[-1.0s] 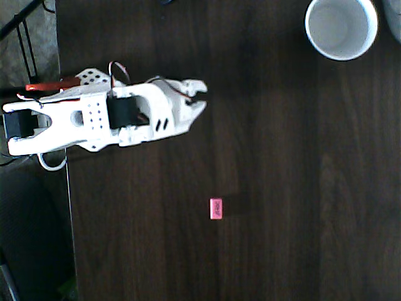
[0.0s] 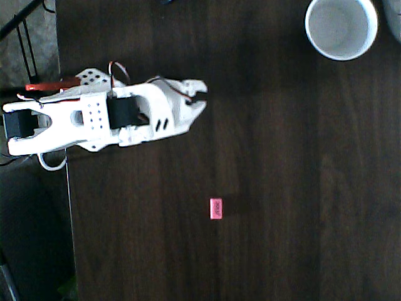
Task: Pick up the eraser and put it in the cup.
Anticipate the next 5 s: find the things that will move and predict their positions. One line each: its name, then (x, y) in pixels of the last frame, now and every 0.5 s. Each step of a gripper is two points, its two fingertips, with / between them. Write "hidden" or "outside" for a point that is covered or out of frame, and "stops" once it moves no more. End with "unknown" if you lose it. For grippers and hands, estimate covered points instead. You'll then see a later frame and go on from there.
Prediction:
white robot gripper: (206, 103)/(206, 90) (205, 99)/(205, 86) (205, 119)/(207, 106) (207, 172)/(211, 162) (208, 206)/(215, 197) (208, 210)/(219, 199) (209, 214)/(222, 202) (208, 217)/(223, 203) (205, 217)/(221, 204) (208, 214)/(221, 206) (222, 213)/(232, 206)

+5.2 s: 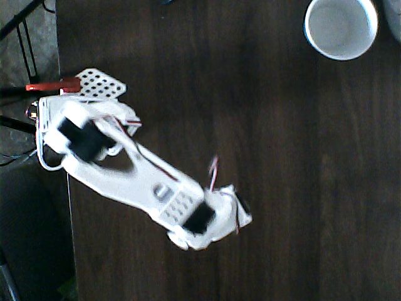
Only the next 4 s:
pink eraser: hidden (263, 98) (332, 22) (341, 34) hidden (326, 35) stops
white robot gripper: (231, 214)/(239, 205) (263, 105)/(265, 87) (335, 31)/(331, 12) (341, 43)/(340, 24) (353, 36)/(352, 2) (279, 55)/(277, 47) (222, 119)/(223, 114) (208, 119)/(208, 114) (196, 120)/(197, 115)

